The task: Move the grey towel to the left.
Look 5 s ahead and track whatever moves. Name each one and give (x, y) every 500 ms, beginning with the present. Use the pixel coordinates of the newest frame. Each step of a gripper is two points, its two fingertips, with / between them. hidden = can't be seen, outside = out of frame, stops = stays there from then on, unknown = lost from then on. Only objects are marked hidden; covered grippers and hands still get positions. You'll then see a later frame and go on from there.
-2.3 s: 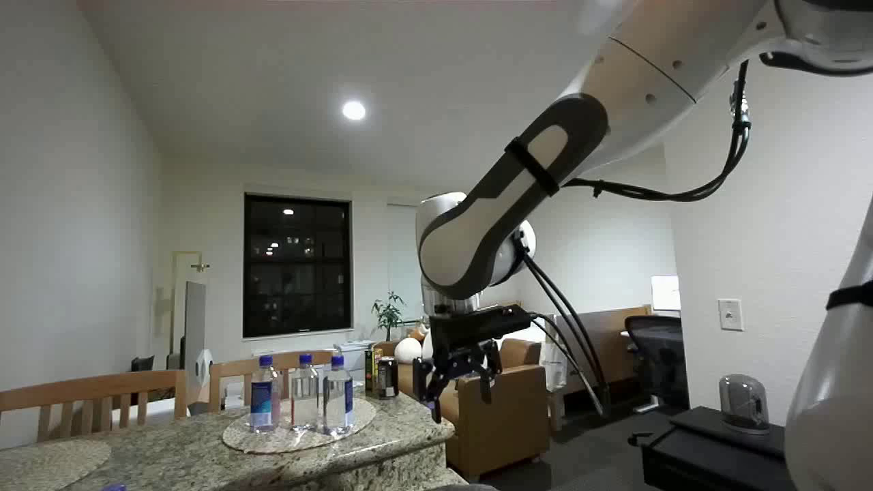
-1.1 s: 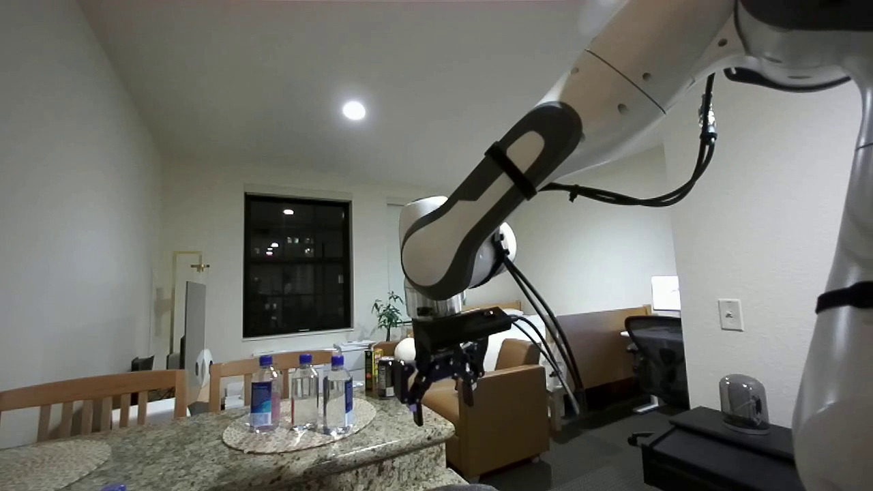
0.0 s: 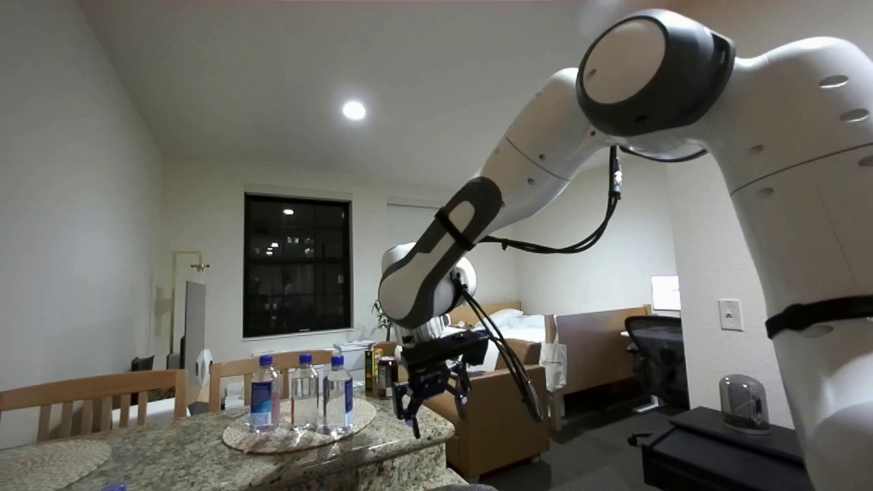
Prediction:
gripper: (460, 417)/(419, 435) (472, 429)/(433, 450) (478, 431)/(441, 452) (483, 436)/(443, 452) (478, 431)/(438, 441) (478, 434)/(438, 444) (484, 450)/(444, 460) (497, 455)/(461, 466) (506, 463)/(473, 475) (507, 471)/(475, 484) (508, 490)/outside

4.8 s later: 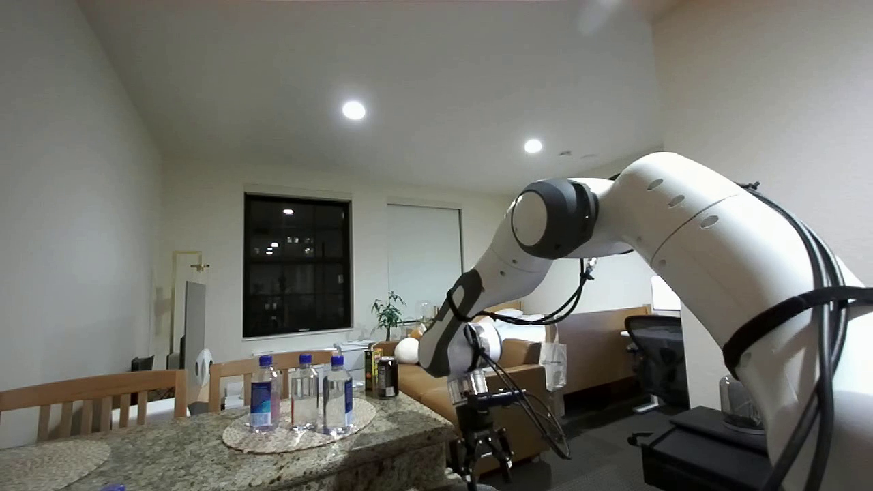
grey towel: (462, 488) (462, 488) (462, 488) hidden hidden (462, 486) (438, 485) (413, 487) hidden hidden hidden
gripper: (509, 483)/outside outside outside outside outside outside outside outside outside outside outside

